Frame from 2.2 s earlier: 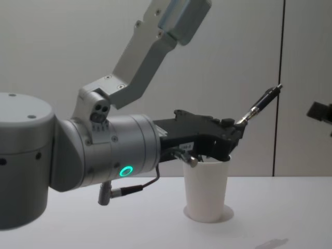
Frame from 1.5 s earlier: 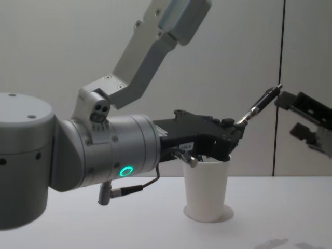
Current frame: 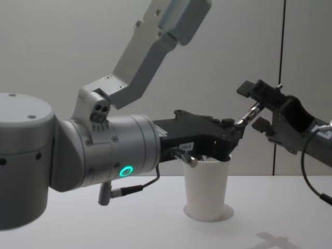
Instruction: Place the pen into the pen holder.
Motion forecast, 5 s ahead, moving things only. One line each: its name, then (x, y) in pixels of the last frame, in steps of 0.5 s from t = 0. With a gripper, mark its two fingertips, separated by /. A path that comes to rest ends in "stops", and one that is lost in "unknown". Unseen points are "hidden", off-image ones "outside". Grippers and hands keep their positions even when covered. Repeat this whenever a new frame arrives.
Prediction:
black retractable pen: (246, 121) (246, 121) (246, 121) (248, 122) (249, 123) (251, 121) (262, 111) (276, 94) (274, 84) (268, 80) (259, 85)
left gripper: (242, 130)/(232, 126) (242, 130)/(232, 126) (242, 130)/(232, 126) (245, 131)/(230, 124) (254, 137)/(222, 120) (261, 142)/(216, 118) stops
right gripper: (242, 87)/(256, 123) (246, 92)/(256, 115) (250, 98)/(255, 106) (251, 98)/(256, 106) (252, 98)/(257, 107) (253, 96)/(258, 103) (261, 86)/(266, 92) (273, 71)/(279, 75) (269, 61)/(275, 65) (263, 58)/(268, 61) (254, 64)/(259, 67)

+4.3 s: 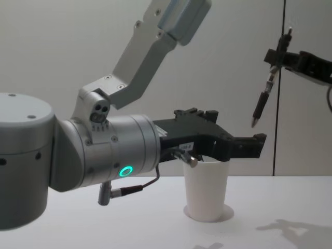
black retractable pen: (272, 77) (262, 83) (254, 87) (249, 92) (244, 98) hidden hidden (208, 174) stops
right gripper: (267, 56)/(272, 59) (257, 62)/(262, 65) (249, 67)/(254, 70) (245, 72)/(250, 75) (238, 80)/(243, 83) (227, 91)/(232, 93) (216, 101)/(222, 103) (211, 104)/(220, 106) (216, 96)/(225, 99) (227, 87)/(236, 90) (250, 80)/(260, 83)

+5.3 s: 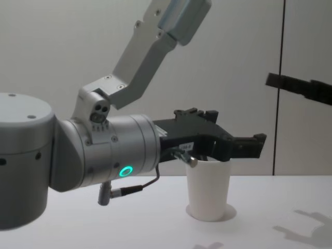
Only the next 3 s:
left gripper: (262, 143)/(215, 117) (262, 143)/(215, 117) (260, 142)/(213, 117) (256, 142)/(209, 116) (237, 138)/(191, 115) (195, 131)/(148, 112) (171, 128)/(124, 110)
right gripper: (268, 79)/(280, 82) (296, 91)/(310, 93) (309, 101)/(324, 104) (311, 111)/(329, 114) (306, 124)/(331, 130) (293, 135)/(331, 144) (287, 137)/(331, 147)

